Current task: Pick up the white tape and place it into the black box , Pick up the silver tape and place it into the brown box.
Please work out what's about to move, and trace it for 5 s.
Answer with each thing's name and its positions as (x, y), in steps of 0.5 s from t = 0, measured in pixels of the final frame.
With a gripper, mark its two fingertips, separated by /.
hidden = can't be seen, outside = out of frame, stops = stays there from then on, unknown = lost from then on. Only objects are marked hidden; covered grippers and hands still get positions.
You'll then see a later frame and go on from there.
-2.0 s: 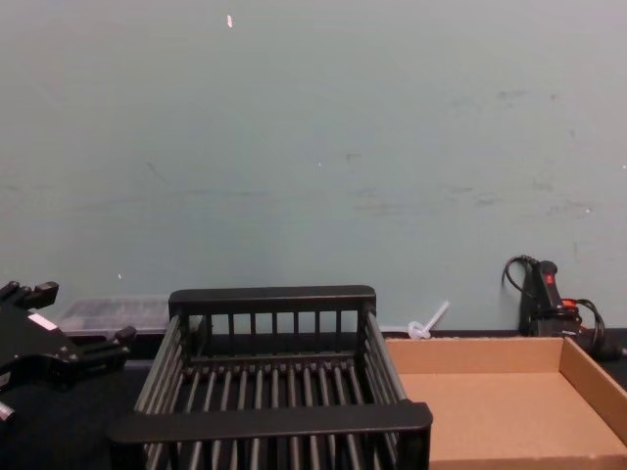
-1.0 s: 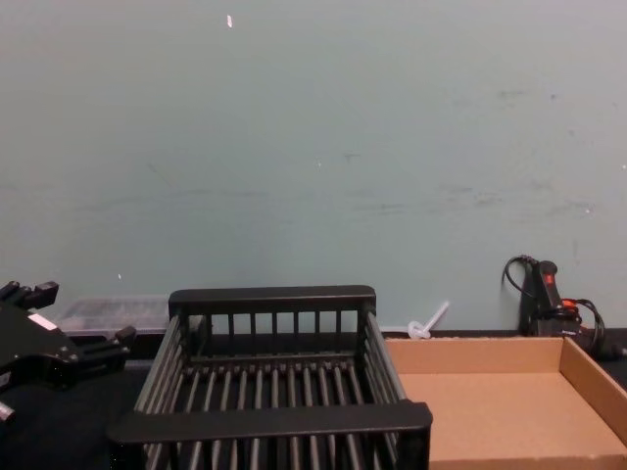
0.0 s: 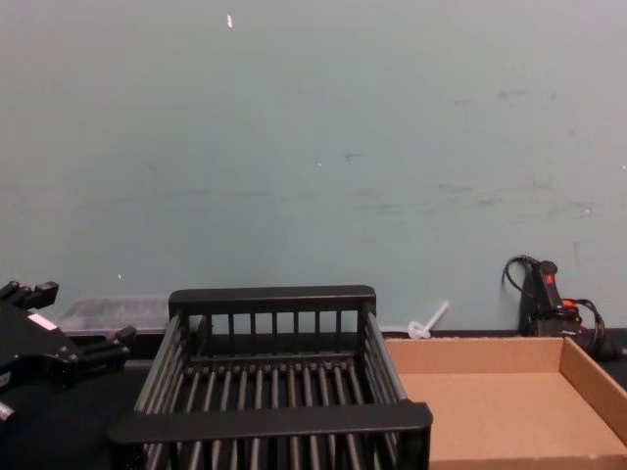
white tape roll: hidden hidden (543, 417) (451, 346) (369, 323) (329, 319) (318, 386) (315, 437) stops
right gripper: outside outside (566, 388)/(580, 378) (476, 317)/(488, 309) (396, 293)/(408, 286) (355, 290)/(367, 282) (341, 294)/(368, 279) (339, 297)/(384, 273) (348, 296)/(411, 264) (417, 336)/(482, 296) (489, 435)/(549, 393)

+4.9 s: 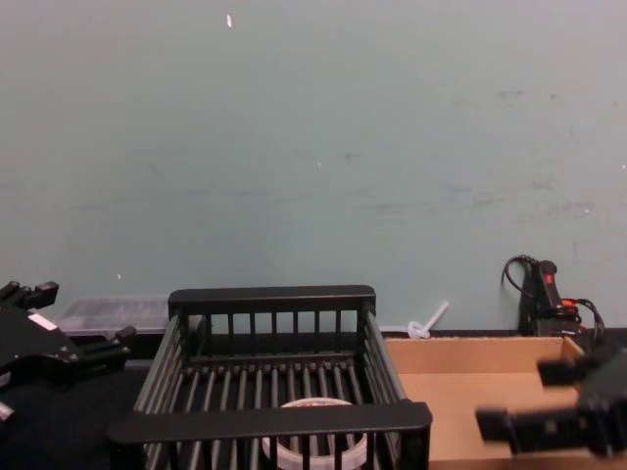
silver tape roll: hidden hidden hidden hidden hidden hidden hidden hidden hidden (523, 422) (532, 393)
right gripper: (480, 426)/(542, 374) (524, 468)/(580, 468) outside outside outside outside outside outside outside (527, 394)/(541, 383) (536, 368)/(551, 359)

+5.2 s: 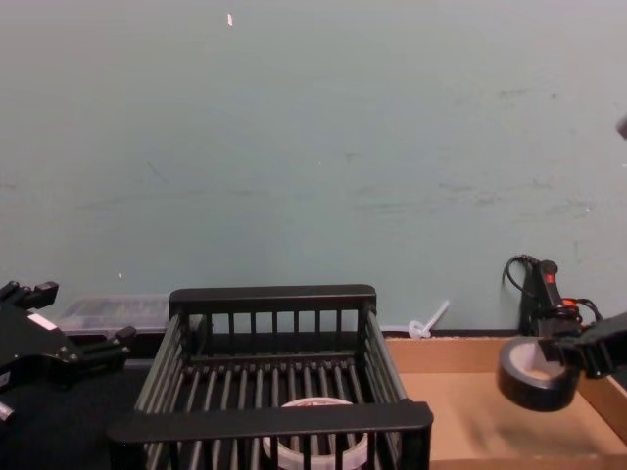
silver tape roll: (538, 374) (541, 376) (541, 395) (541, 426) stops
right gripper: (543, 351)/(558, 343) (546, 353)/(562, 345) (539, 356)/(567, 341) (527, 360)/(576, 335) (530, 344)/(595, 310) (554, 295)/(625, 257) (574, 323)/(625, 285) (590, 345)/(625, 307) stops

